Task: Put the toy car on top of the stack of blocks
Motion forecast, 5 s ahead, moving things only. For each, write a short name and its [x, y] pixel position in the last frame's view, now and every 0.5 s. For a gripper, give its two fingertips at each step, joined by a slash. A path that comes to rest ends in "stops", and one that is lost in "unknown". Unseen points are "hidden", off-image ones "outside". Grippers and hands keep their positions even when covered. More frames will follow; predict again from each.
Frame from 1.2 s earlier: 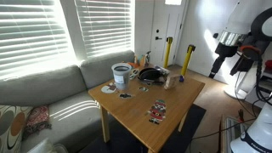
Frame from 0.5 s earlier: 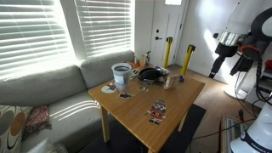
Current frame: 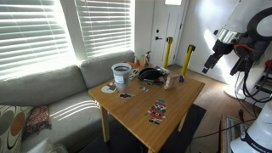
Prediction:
blue toy car: [181, 79] [181, 79] [181, 79] [181, 79] [181, 79] [182, 78] [183, 74] [184, 66] [179, 68] [178, 71] [176, 73]
gripper: [210, 68]/[204, 72] [202, 65]/[193, 67] [192, 67]/[181, 67] [191, 68]/[179, 68] [189, 75]/[176, 72] [186, 79]/[179, 77] [185, 75]/[180, 74] [184, 67]/[180, 66] [180, 68]/[176, 68] [178, 71]/[174, 71] [176, 73]/[172, 74]

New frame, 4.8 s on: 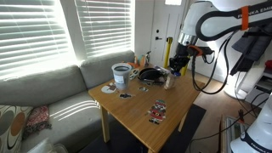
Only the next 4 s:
gripper: [177, 73]/[173, 73] [177, 73]/[172, 73] [177, 72]/[172, 73] [177, 73]/[173, 74] [177, 73]/[173, 74] [177, 74]/[173, 74] [177, 74]/[173, 75] [179, 73]/[172, 75] [182, 68]/[170, 70]

